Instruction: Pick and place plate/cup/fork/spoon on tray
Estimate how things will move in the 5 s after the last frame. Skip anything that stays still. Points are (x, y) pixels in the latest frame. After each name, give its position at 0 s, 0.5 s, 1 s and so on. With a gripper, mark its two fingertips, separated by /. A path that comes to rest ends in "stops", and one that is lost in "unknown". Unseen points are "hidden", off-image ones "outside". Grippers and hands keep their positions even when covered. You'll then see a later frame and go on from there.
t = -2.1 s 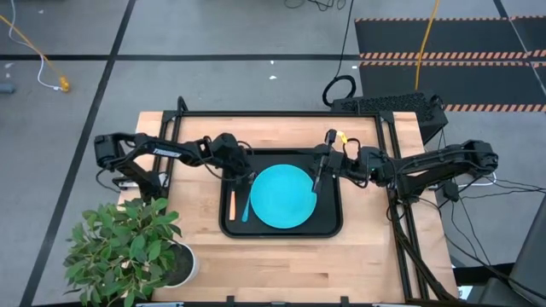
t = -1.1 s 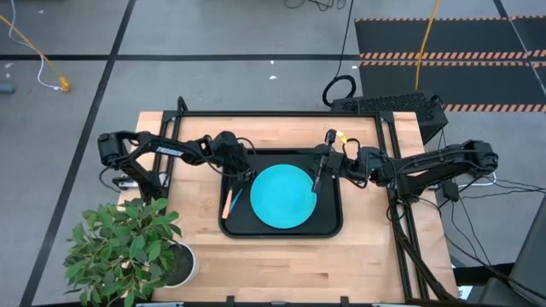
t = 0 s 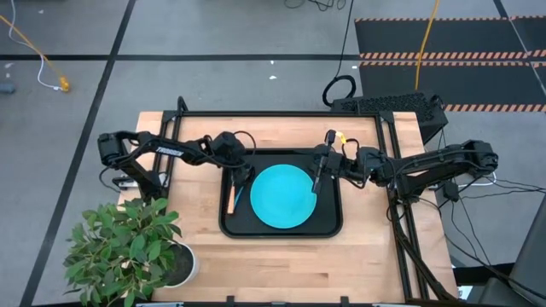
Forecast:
robot's left gripper: (249, 167)/(249, 167) (250, 169)/(250, 169) (252, 172)/(252, 172) (244, 167)/(245, 167) (244, 167)/(244, 167) (243, 167)/(244, 167) (243, 169)/(244, 169) (242, 168)/(244, 169) (243, 165)/(245, 167) (234, 165)/(236, 166) (230, 164)/(232, 166)

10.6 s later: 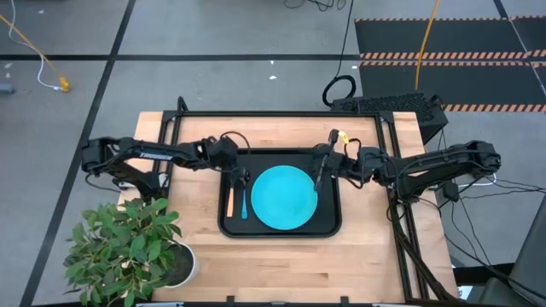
robot's left gripper: (234, 156)/(236, 158) (244, 168)/(245, 171) (257, 162)/(258, 166) (244, 157)/(245, 161) (231, 159)/(232, 162) (231, 159)/(231, 163) (231, 161)/(231, 164) (229, 156)/(230, 159) (227, 146)/(227, 149) (227, 148)/(227, 151) (227, 151)/(227, 155)
robot's right gripper: (297, 155)/(298, 149) (311, 131)/(315, 127) (311, 140)/(314, 136) (312, 167)/(313, 162) (333, 164)/(334, 160) (336, 177)/(336, 172) (343, 174)/(343, 169) (344, 167)/(345, 162) (322, 167)/(323, 162) (324, 194)/(326, 190) (330, 215)/(332, 213)

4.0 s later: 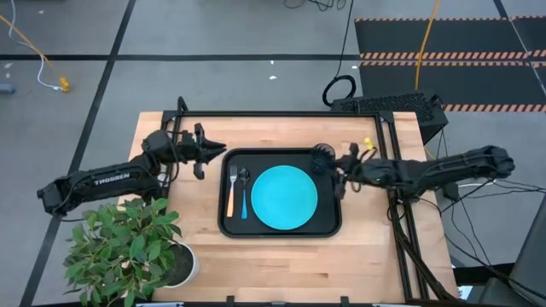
robot's right gripper: (322, 167)/(323, 162) (324, 194)/(326, 190) (330, 215)/(332, 213) (331, 208)/(333, 207) (318, 208)/(320, 207) (315, 206)/(316, 205) (322, 197)/(324, 197) (318, 207)/(321, 206) (300, 205)/(304, 203) (299, 209)/(302, 207) (305, 209)/(308, 207)

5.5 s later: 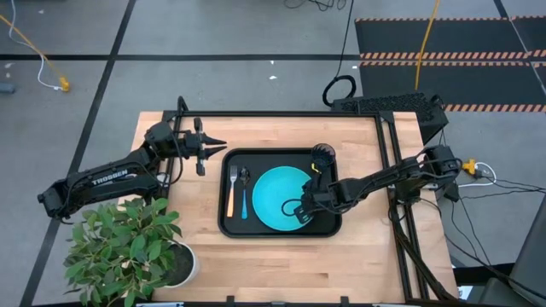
robot's left gripper: (227, 143)/(227, 147) (227, 143)/(227, 147) (225, 140)/(226, 143) (222, 134)/(222, 138) (223, 148)/(222, 152) (215, 152)/(214, 155) (214, 153)/(214, 156) (214, 153)/(213, 155) (214, 155)/(214, 156) (216, 152)/(216, 152) (223, 159)/(223, 159)
robot's right gripper: (302, 208)/(305, 206) (293, 189)/(295, 185) (315, 181)/(316, 176) (337, 175)/(338, 170) (343, 176)/(344, 171) (345, 176)/(346, 172) (345, 177)/(346, 173) (345, 174)/(345, 172) (343, 179)/(343, 179) stops

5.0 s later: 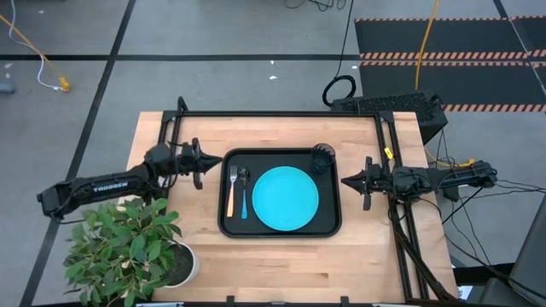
robot's left gripper: (223, 159)/(223, 159) (225, 165)/(225, 165) (219, 167)/(219, 167) (213, 166)/(213, 166) (215, 168)/(215, 168) (217, 172)/(217, 172) stops

